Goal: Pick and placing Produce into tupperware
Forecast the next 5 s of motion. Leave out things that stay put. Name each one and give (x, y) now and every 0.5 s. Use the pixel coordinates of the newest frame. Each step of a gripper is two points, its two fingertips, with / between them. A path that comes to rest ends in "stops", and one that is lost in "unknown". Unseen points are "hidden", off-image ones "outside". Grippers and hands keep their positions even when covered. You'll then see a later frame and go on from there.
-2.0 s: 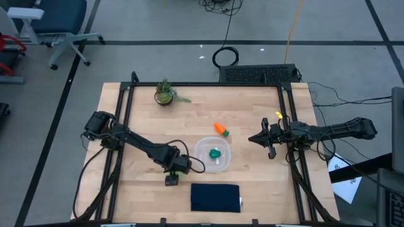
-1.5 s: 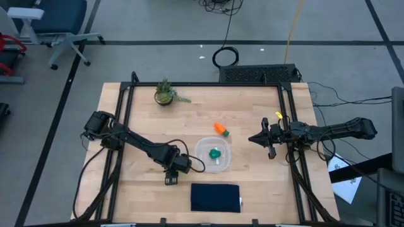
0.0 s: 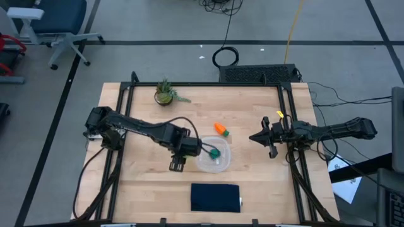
light green toy vegetable: (186, 153) (193, 146) (199, 139) (208, 144) (212, 153) (212, 158) (211, 159) stops
robot's left gripper: (187, 149)/(184, 158) (201, 139)/(198, 148) (203, 135)/(200, 144) (212, 139)/(210, 149) (214, 150)/(211, 159) (213, 153)/(210, 163) (213, 156)/(210, 166) stops

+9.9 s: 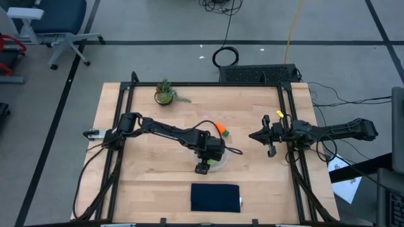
robot's left gripper: (212, 154)/(209, 167) (211, 151)/(207, 164) (213, 160)/(212, 162) (214, 159)/(214, 159) (207, 138)/(207, 139) (196, 132)/(196, 132) (178, 124)/(178, 124) (174, 125)/(174, 125) stops
robot's right gripper: (249, 136)/(249, 136) (249, 136)/(249, 136) (249, 137)/(249, 137) (249, 137)/(249, 137) (249, 137)/(249, 137) (249, 137)/(249, 137) (249, 135)/(249, 135) (250, 130)/(250, 130) (249, 128)/(249, 128) (249, 129)/(249, 129) (245, 122)/(245, 122)

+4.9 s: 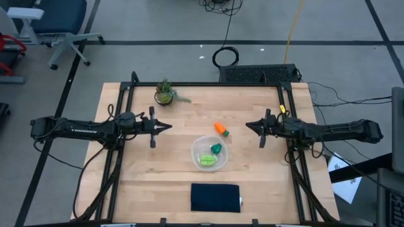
robot's right gripper: (246, 123)/(246, 123) (240, 118)/(240, 118) (231, 117)/(231, 117) (221, 116)/(221, 116) (224, 114)/(224, 114) (222, 119)/(224, 116) (220, 125)/(225, 117) (218, 127)/(223, 119) (215, 127)/(219, 119) stops

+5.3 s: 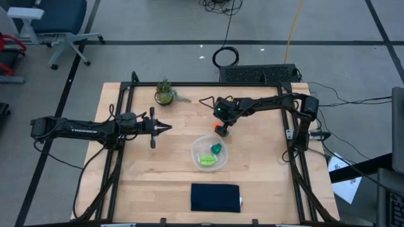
orange toy carrot: (221, 129) (222, 127) (220, 129) (220, 127) (220, 124) (219, 121) (220, 124) (223, 128) (225, 132) (223, 131) (217, 134)
robot's right gripper: (216, 132)/(222, 122) (217, 132)/(222, 124) (216, 130)/(219, 125) (216, 129)/(218, 125) (216, 127)/(217, 122) (215, 123)/(216, 119) (218, 124)/(218, 119) (225, 129)/(225, 124) (222, 135)/(221, 130) (221, 133)/(220, 127) (212, 134)/(212, 128)

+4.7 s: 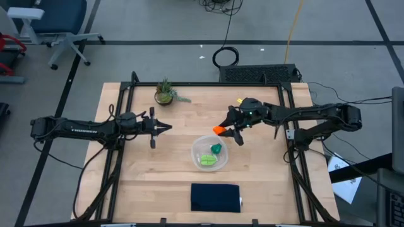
orange toy carrot: (222, 130) (214, 136) (207, 143) (204, 146) stops
robot's right gripper: (218, 133)/(218, 127) (210, 137)/(209, 131) (205, 146)/(204, 140) (201, 150)/(199, 144) (200, 150)/(198, 144) (202, 150)/(200, 144) (201, 150)/(199, 144) (202, 151)/(200, 144) (202, 152)/(199, 144) (201, 150)/(198, 141) (204, 141)/(202, 132)

